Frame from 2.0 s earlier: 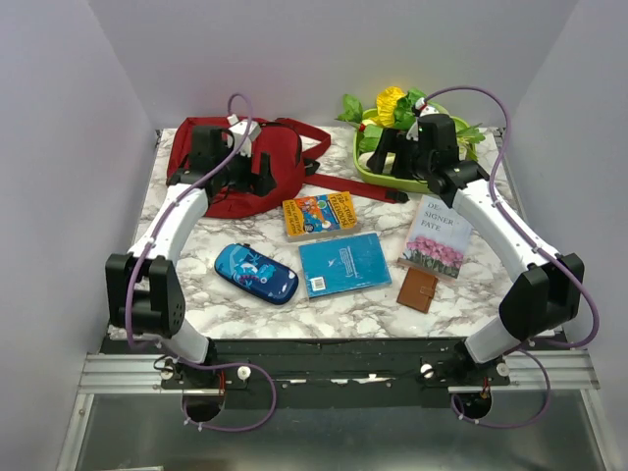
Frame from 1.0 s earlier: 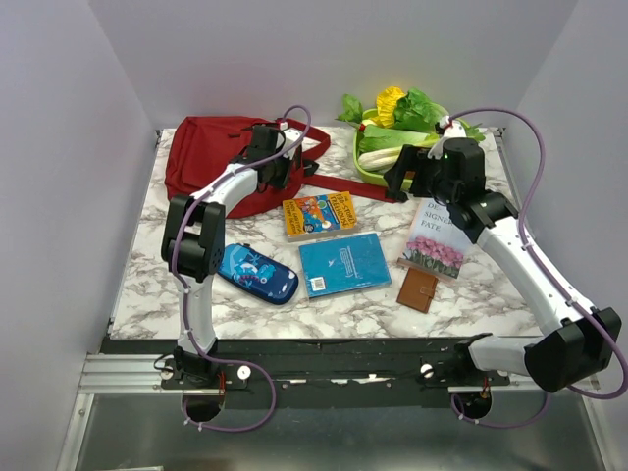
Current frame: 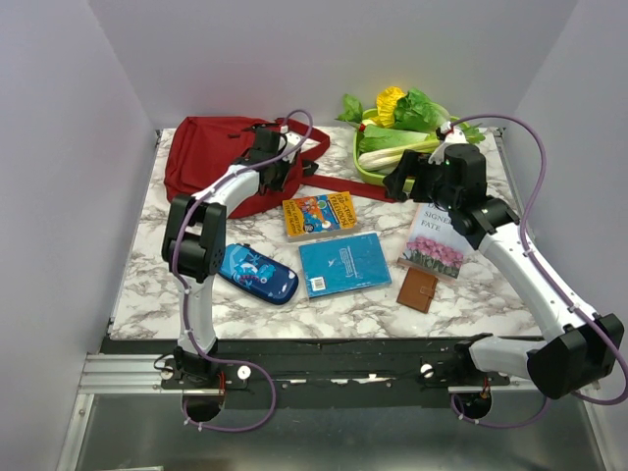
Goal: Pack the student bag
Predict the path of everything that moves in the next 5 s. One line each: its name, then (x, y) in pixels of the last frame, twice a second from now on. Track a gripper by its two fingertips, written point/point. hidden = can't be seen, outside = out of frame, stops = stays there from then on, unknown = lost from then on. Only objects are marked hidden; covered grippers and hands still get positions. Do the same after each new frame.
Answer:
red backpack: (234, 165) (231, 170) (231, 191) (247, 222) (257, 240) stops
robot's left gripper: (278, 183)/(278, 183) (243, 135)/(243, 135) (236, 192)/(236, 192) (282, 237)/(288, 243) (278, 204)/(301, 224) (255, 201)/(269, 207) (249, 193)/(261, 198) (255, 204)/(266, 209) (261, 200)/(268, 203) (266, 202)/(266, 202) (262, 205)/(262, 205)
robot's right gripper: (386, 179)/(416, 182) (387, 178)/(416, 180) (377, 193)/(404, 194) (350, 215)/(377, 215) (332, 219)/(358, 217) (320, 234)/(334, 232) (328, 243)/(339, 241) (328, 243)/(339, 241) (328, 242)/(338, 241) (330, 242)/(337, 241) (338, 238)/(342, 237)

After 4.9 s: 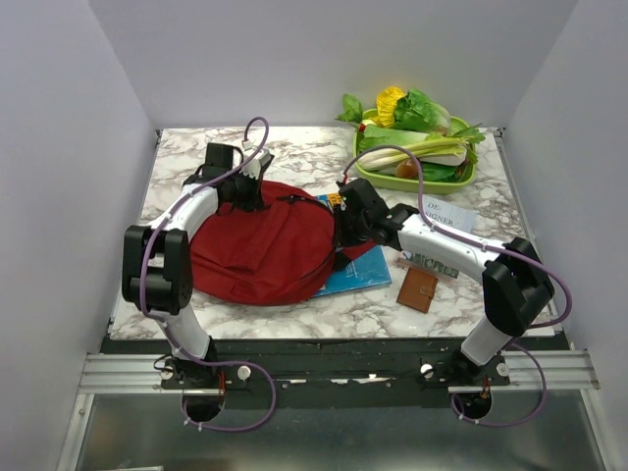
robot's left gripper: (264, 206)/(264, 206) (260, 214)/(260, 214) (261, 215)/(261, 215) (258, 208)/(258, 208) (259, 208)/(259, 208) (259, 208)/(259, 208) (258, 222)/(258, 222) (252, 232)/(252, 232) (244, 252)/(244, 252) (235, 266)/(235, 266) (230, 227)/(242, 234)
robot's right gripper: (335, 240)/(339, 239) (333, 221)/(361, 217) (289, 200)/(310, 198) (275, 203)/(293, 203) (274, 206)/(289, 206) (276, 215)/(282, 214) (282, 213)/(282, 213) (283, 212)/(283, 212) (287, 209)/(287, 209) (291, 207)/(293, 207) (284, 211)/(305, 211)

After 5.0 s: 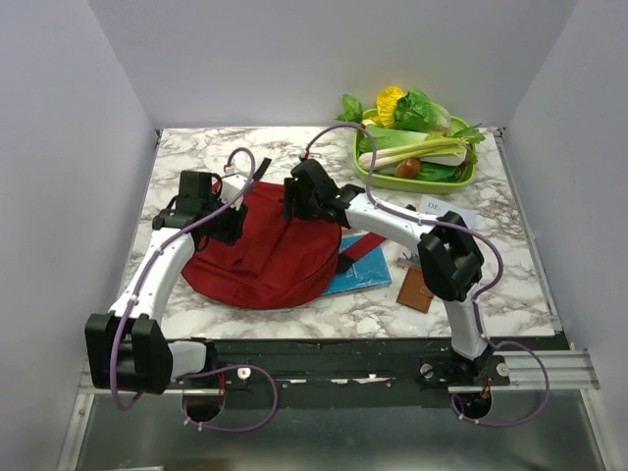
red backpack: (262, 243) (262, 243) (262, 243) (260, 240) (254, 233) (254, 234) (257, 234) (264, 244) stops
robot's left gripper: (230, 227)/(242, 234) (247, 228)/(258, 235) (258, 234)/(271, 244) (258, 235)/(267, 241) (257, 231)/(257, 231) (246, 216)/(246, 216) (248, 231)/(248, 231) (269, 251)/(269, 251) (267, 248)/(270, 250) stops
robot's right gripper: (284, 211)/(305, 211) (297, 222)/(319, 222) (300, 227)/(322, 229) (300, 227)/(320, 228) (300, 227)/(320, 229) (308, 238)/(323, 239) (319, 233)/(336, 235) (292, 211)/(313, 213) (282, 231)/(304, 231) (273, 239)/(294, 238) (271, 239)/(291, 238)

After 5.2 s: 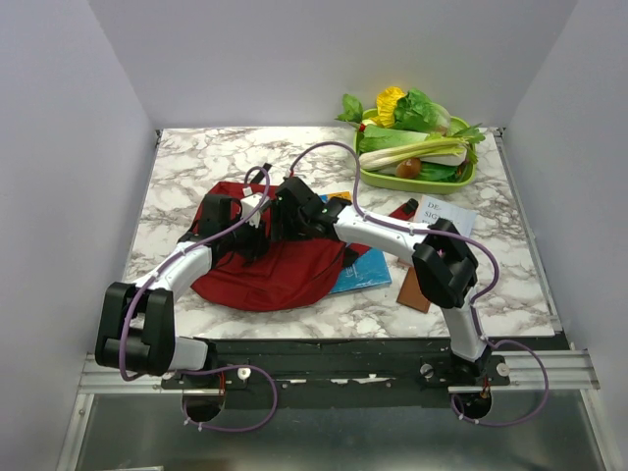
robot's left gripper: (266, 246)/(271, 248) (265, 244)/(269, 246) (261, 241)/(266, 244) (256, 225)/(275, 232) (253, 223)/(274, 232) (265, 230)/(265, 230) (259, 211)/(259, 211) (260, 217)/(260, 217) stops
robot's right gripper: (270, 237)/(289, 237) (272, 239)/(282, 239) (283, 242)/(283, 242) (284, 244)/(284, 244) (288, 243)/(288, 243) (289, 245)/(289, 245) (289, 244)/(289, 244) (288, 244)/(305, 243) (347, 240)/(374, 247) (414, 275)/(443, 294) (419, 281)/(446, 301)

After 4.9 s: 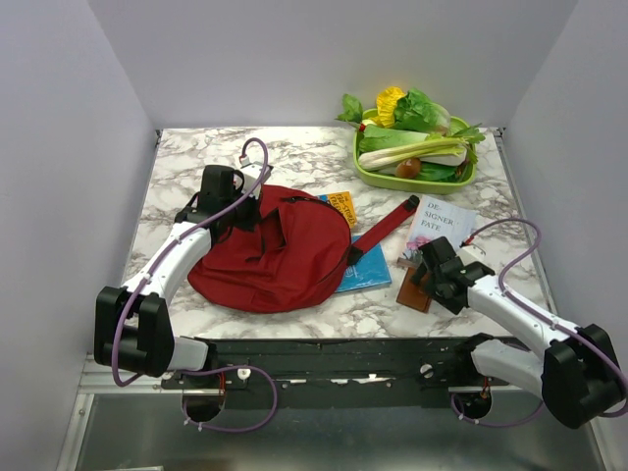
brown leather wallet: (417, 289) (410, 287) (397, 287) (396, 286) (385, 279) (336, 246) (300, 229) (285, 239) (274, 236) (270, 231) (268, 229)
robot's left gripper: (260, 217)/(260, 217) (261, 217)/(261, 217) (261, 217)/(261, 217) (261, 217)/(261, 217) (261, 215)/(261, 215) (262, 215)/(262, 215) (263, 216)/(263, 216) (263, 216)/(263, 216) (263, 215)/(263, 215) (263, 215)/(263, 215) (248, 223)/(256, 227)
robot's right gripper: (420, 281)/(446, 301) (408, 271)/(429, 288) (402, 273)/(413, 282) (399, 277)/(408, 285) (395, 282)/(398, 284) (366, 235)/(370, 237) (294, 222)/(297, 222) (284, 238)/(287, 238) (265, 237)/(269, 238) (263, 224)/(267, 224) (263, 220)/(266, 220)

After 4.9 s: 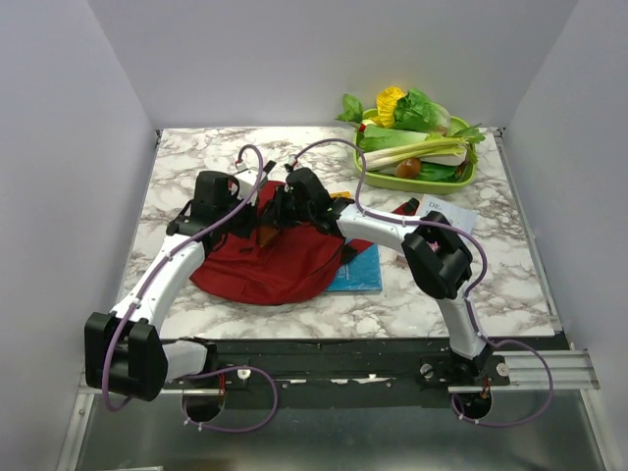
robot's left gripper: (256, 221)/(257, 222) (239, 230)/(255, 237) (251, 234)/(251, 234) (263, 237)/(263, 237) (261, 238)/(261, 238) (261, 239)/(261, 239) (252, 232)/(266, 246) (252, 257)/(257, 266) (258, 258)/(259, 261) (261, 259)/(261, 259) (262, 253)/(262, 253)
robot's right gripper: (263, 220)/(266, 220) (262, 220)/(266, 220) (261, 220)/(265, 221) (255, 218)/(258, 219) (264, 225)/(278, 225) (283, 231)/(288, 231) (289, 241)/(303, 238) (293, 256)/(307, 253) (293, 255)/(306, 252) (289, 260)/(301, 257) (268, 273)/(280, 267)

